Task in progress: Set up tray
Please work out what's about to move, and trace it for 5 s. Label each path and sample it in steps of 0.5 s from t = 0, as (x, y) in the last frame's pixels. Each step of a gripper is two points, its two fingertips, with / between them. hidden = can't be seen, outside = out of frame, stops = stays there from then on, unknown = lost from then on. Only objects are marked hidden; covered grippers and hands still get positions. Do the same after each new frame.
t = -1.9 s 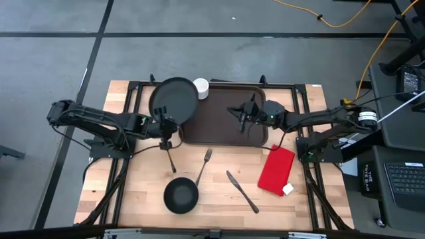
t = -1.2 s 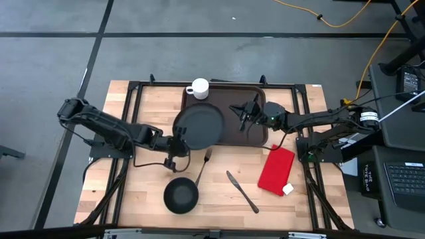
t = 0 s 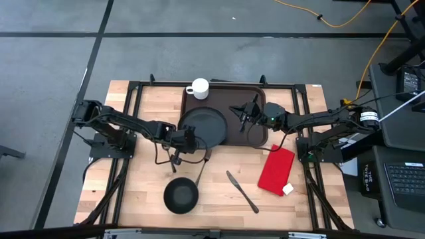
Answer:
robot's left gripper: (193, 148)/(192, 148) (193, 145)/(193, 145) (195, 142)/(195, 143) (195, 141)/(194, 142) (195, 139)/(194, 141) (194, 142)/(194, 144) (193, 149)/(193, 151) (193, 159)/(192, 167) (194, 176)/(194, 185) (197, 195)/(198, 203) (198, 204)/(201, 211)
robot's right gripper: (229, 108)/(229, 107) (229, 108)/(229, 107) (229, 108)/(229, 107) (229, 108)/(229, 107) (229, 108)/(229, 107) (229, 108)/(229, 107) (229, 108)/(229, 107) (229, 109)/(229, 108) (229, 111)/(230, 110) (227, 119)/(228, 118) (226, 126)/(227, 125)

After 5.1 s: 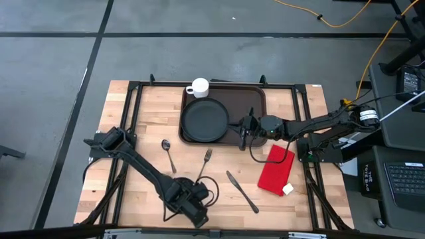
black bowl: (181, 195) (181, 195) (181, 195) (181, 194) (183, 193) (184, 189) (184, 178) (182, 164) (183, 141) (190, 124) (197, 115)
robot's left gripper: (197, 203)/(201, 210) (194, 200)/(198, 207) (193, 201)/(197, 208) (189, 205)/(193, 212) (190, 206)/(190, 207) (188, 206)/(188, 206) (185, 197)/(185, 197) (184, 182)/(184, 182) (184, 159)/(184, 159) (191, 141)/(191, 141) (192, 128)/(192, 128)

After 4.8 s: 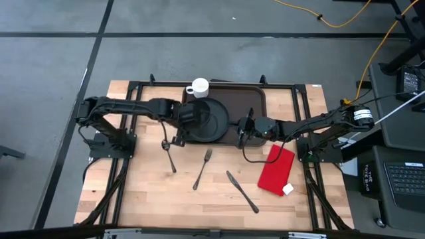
black bowl: (196, 116) (199, 114) (201, 112) (202, 112) (204, 112) stops
robot's left gripper: (192, 130)/(192, 130) (194, 127)/(194, 127) (195, 125)/(195, 125) (196, 125)/(196, 125) (198, 126)/(198, 126) (199, 125)/(199, 126) (200, 122)/(199, 125) (201, 122)/(199, 126) (199, 118)/(197, 124) (189, 138)/(189, 138) (183, 141)/(183, 141)

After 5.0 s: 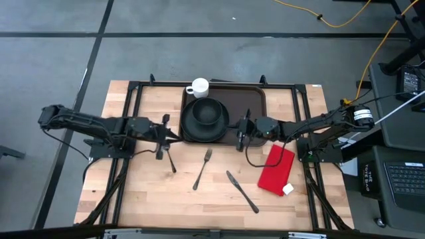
robot's right gripper: (224, 128)/(224, 127) (229, 141)/(229, 140) (246, 164)/(246, 164) (272, 188)/(272, 188) (284, 196)/(284, 195) (289, 204)/(290, 195) (285, 204)/(285, 194) (281, 201)/(283, 192) (279, 198)/(280, 190) (283, 197)/(284, 189) (281, 195)/(283, 187)

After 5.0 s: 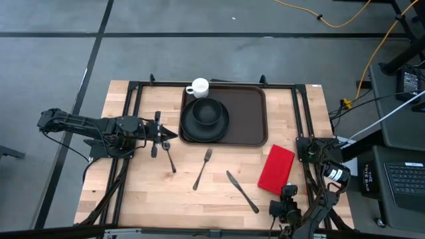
red folded napkin: (276, 170) (276, 168) (276, 168) (276, 168) (276, 168) (276, 168) (276, 167) (277, 167) (272, 165) (270, 162) (265, 157)
robot's right gripper: (281, 195)/(283, 187) (280, 192)/(281, 185) (279, 194)/(280, 186) (278, 195)/(278, 187) (277, 193)/(277, 185) (277, 192)/(278, 186) (276, 188)/(277, 188) (278, 189)/(278, 188) (278, 182)/(278, 182) (280, 174)/(280, 173) (278, 160)/(278, 159)

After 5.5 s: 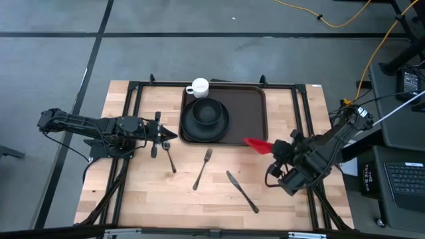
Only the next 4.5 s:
red folded napkin: (260, 146) (258, 133) (252, 121) (249, 110) (248, 100) (247, 96) (244, 94) (245, 97) (245, 101) (245, 106)
robot's right gripper: (271, 147)/(272, 146) (269, 131)/(269, 130) (261, 117)/(261, 116) (255, 104)/(255, 104) (254, 93)/(254, 93) (254, 88)/(254, 87) (250, 85)/(250, 84) (250, 92)/(250, 91) (250, 101)/(250, 101) (251, 113)/(251, 112)

